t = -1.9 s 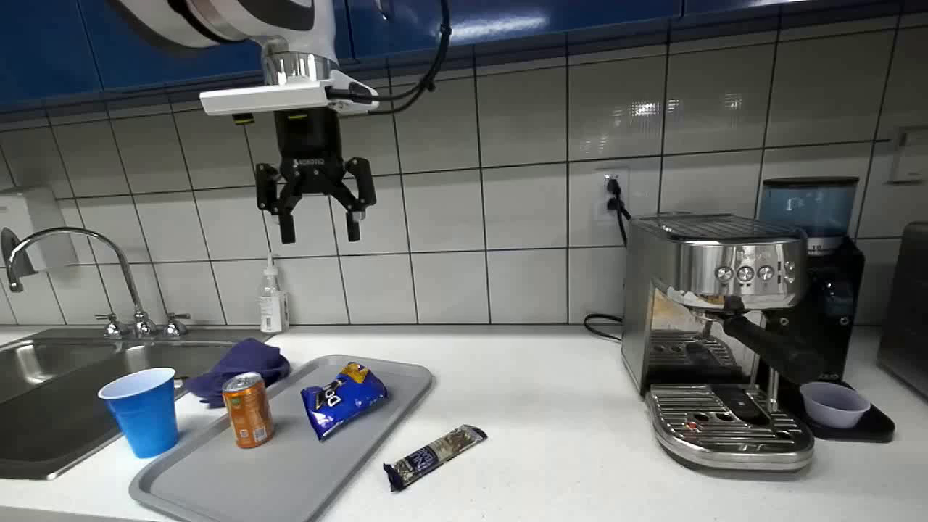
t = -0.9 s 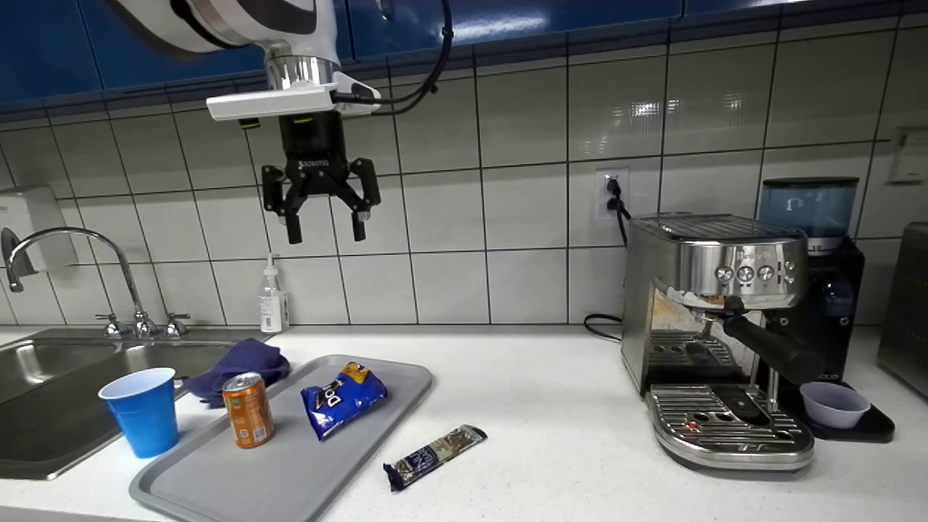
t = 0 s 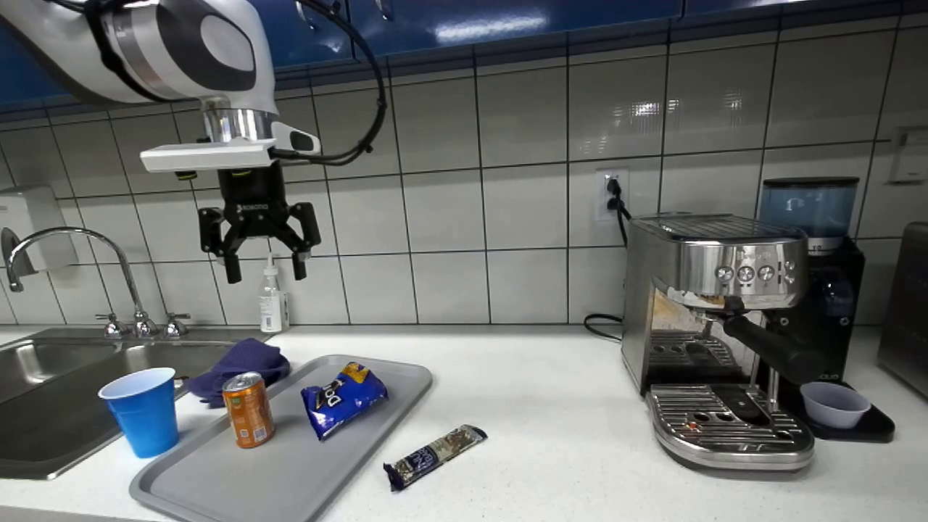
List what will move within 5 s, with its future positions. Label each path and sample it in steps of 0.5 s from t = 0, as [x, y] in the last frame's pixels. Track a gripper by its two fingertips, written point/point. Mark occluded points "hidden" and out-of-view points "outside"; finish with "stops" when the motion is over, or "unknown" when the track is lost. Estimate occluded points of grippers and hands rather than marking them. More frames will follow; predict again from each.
gripper: [301, 279]/[239, 283] [259, 298]/[196, 302] [254, 318]/[193, 322] [259, 335]/[200, 340] [265, 345]/[206, 353] [267, 353]/[208, 362] [263, 360]/[204, 370] [258, 366]/[200, 376] [259, 370]/[204, 381] [259, 380]/[205, 390] [262, 382]/[208, 392]

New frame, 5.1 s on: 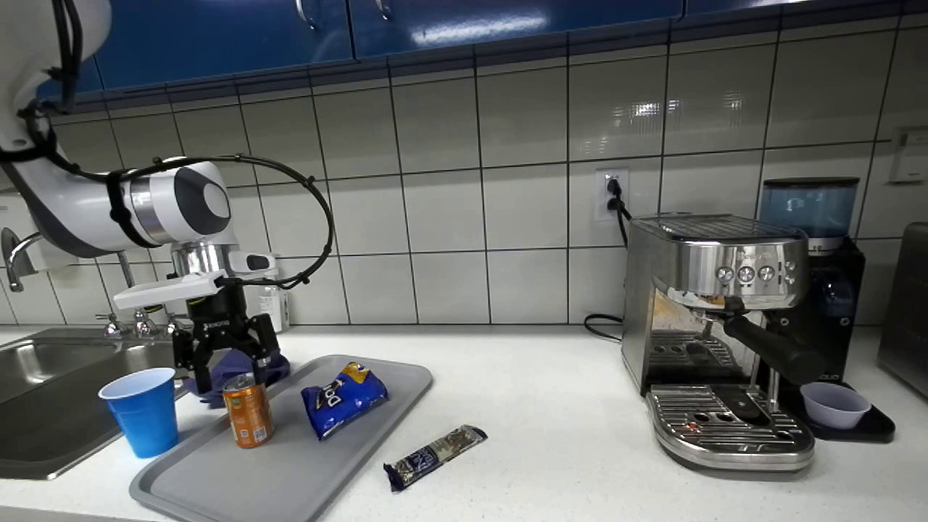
orange soda can: [248, 410] [248, 410] [248, 410] [248, 410] [250, 410] [253, 410] [258, 408] [289, 383] [326, 361] [362, 347] [399, 349]
gripper: [262, 382]/[208, 392] [262, 382]/[209, 392] [263, 385]/[209, 394] [268, 389]/[215, 398] [274, 395]/[224, 403] [268, 403]/[234, 407] [272, 401]/[238, 405] [303, 377]/[270, 379] [340, 354]/[310, 354] [374, 341]/[345, 340] [410, 344]/[382, 342]

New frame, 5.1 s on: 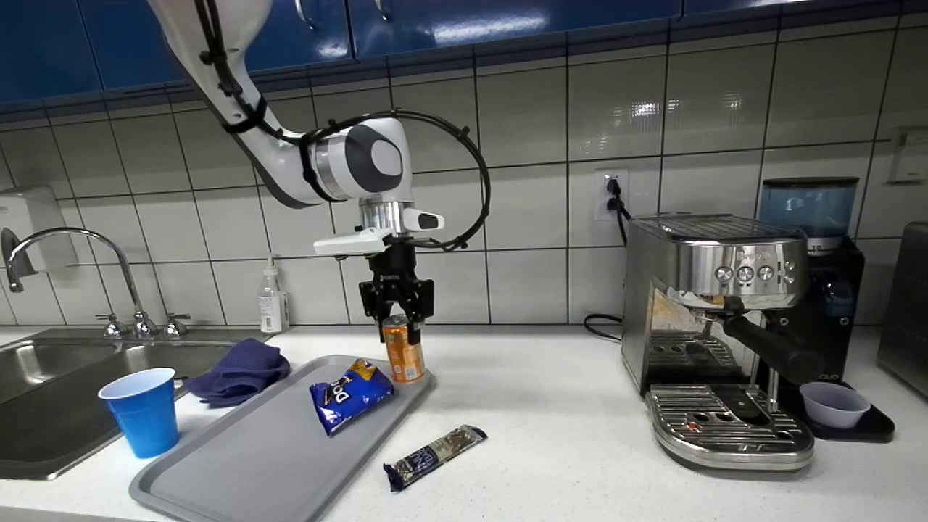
orange soda can: [405, 349] [436, 358] [459, 370] [471, 377] stops
gripper: [415, 345]/[388, 343] [452, 356]/[425, 354] [471, 368]/[445, 363] [485, 376]/[459, 370] [495, 369]/[454, 361] [496, 364]/[455, 356] [488, 361]/[446, 353] [473, 377]/[430, 366] [463, 405]/[420, 391] [457, 428]/[416, 414] [453, 452]/[414, 436]

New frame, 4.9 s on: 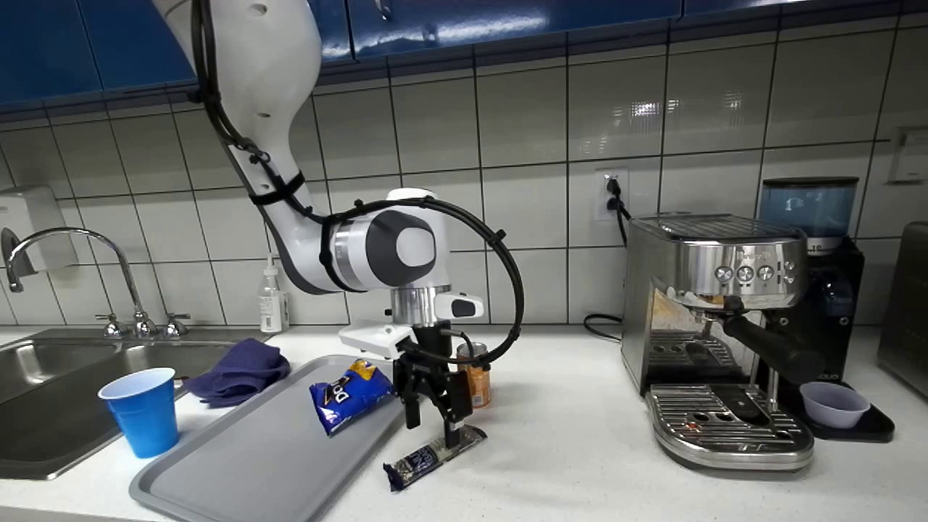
wrapped snack bar: [434, 457] [434, 457] [434, 457] [434, 457] [437, 458] [432, 455] [412, 444] [361, 430] [322, 427] [321, 439] [325, 453]
gripper: [454, 445]/[414, 429] [453, 467]/[413, 450] [458, 466]/[419, 450] [463, 462]/[427, 447] [450, 458]/[437, 453] [453, 457]/[441, 452] [430, 443]/[419, 438] [376, 428]/[365, 423] [337, 420]/[326, 417] [328, 434]/[317, 431] [337, 450]/[326, 447]

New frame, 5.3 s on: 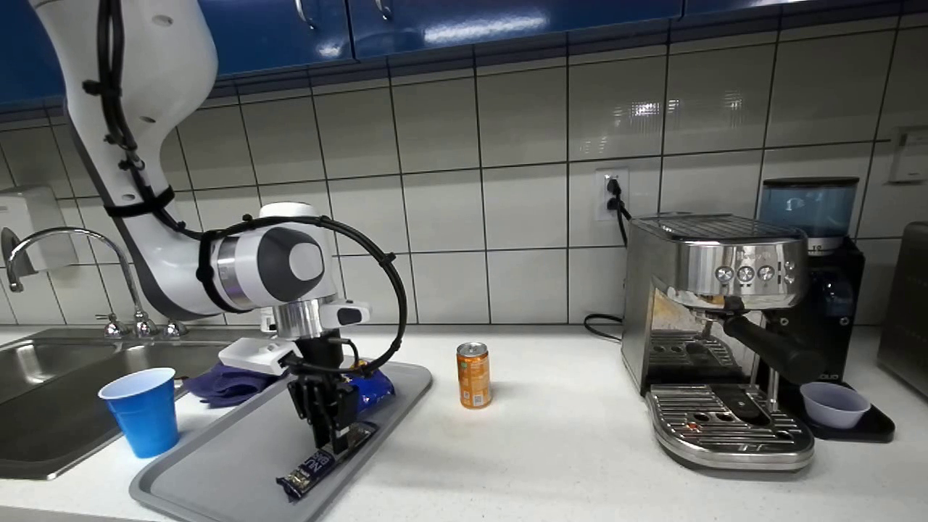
gripper: [341, 451]/[324, 447] [349, 432]/[311, 426] [346, 404]/[305, 400] [324, 378]/[280, 378] [298, 356]/[248, 360] [269, 345]/[216, 353] [253, 342]/[197, 353] [251, 343]/[195, 353] [211, 348]/[151, 358] [185, 351]/[121, 363] [187, 360]/[125, 370]

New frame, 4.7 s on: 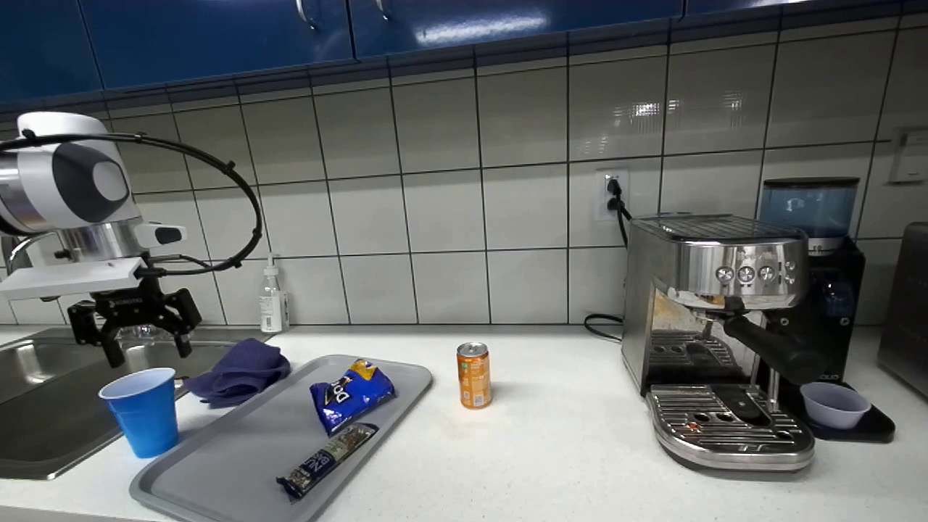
blue plastic cup: [142, 412] [142, 412] [142, 412] [142, 412] [139, 412] [135, 413] [134, 399] [154, 390] [178, 391] [197, 402] [209, 416]
gripper: [185, 354]/[122, 365] [193, 365]/[131, 375] [202, 375]/[143, 383] [197, 382]/[153, 388] [180, 388]/[171, 389] [165, 388]/[162, 388] [156, 377]/[152, 378] [176, 365]/[173, 365] [203, 367]/[200, 367] [222, 378]/[219, 378] [235, 393]/[233, 393]

